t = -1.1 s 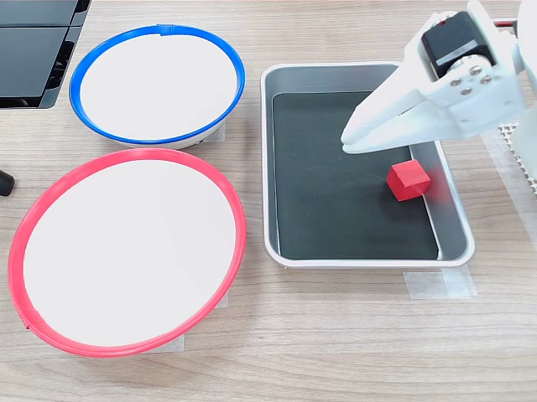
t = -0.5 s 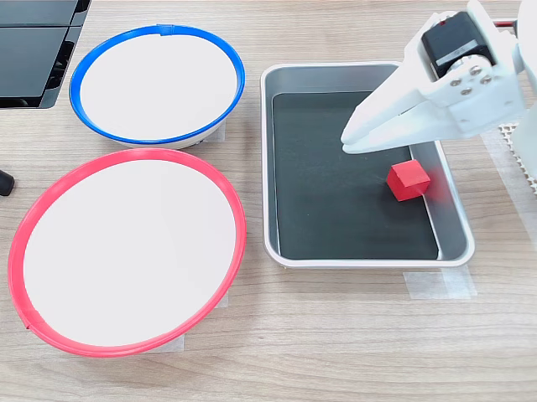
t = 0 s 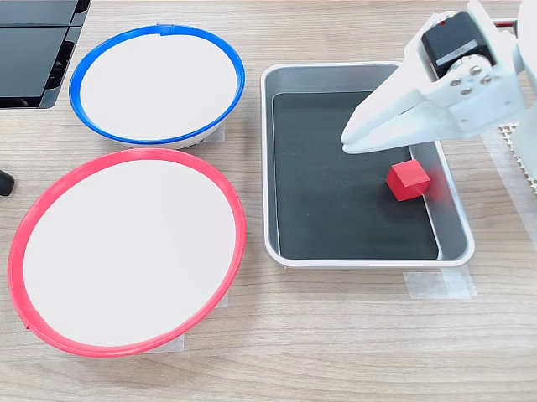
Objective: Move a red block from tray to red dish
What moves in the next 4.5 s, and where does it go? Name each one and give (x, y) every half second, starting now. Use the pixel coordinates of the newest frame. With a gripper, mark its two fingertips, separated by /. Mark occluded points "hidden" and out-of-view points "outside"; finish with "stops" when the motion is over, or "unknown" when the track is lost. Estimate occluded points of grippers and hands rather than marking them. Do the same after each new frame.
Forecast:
red block: (408, 180) (408, 180) (408, 180) (400, 175) (325, 203) (234, 239) (143, 275) (125, 282) stops
white robot gripper: (344, 149)/(342, 140) (405, 104)/(406, 97) (420, 170)/(398, 129) (412, 187)/(397, 154) (349, 164)/(332, 139) (273, 135)/(251, 114) (196, 106)/(170, 90) (224, 111)/(203, 97) (278, 124)/(266, 113) (332, 138)/(328, 128)

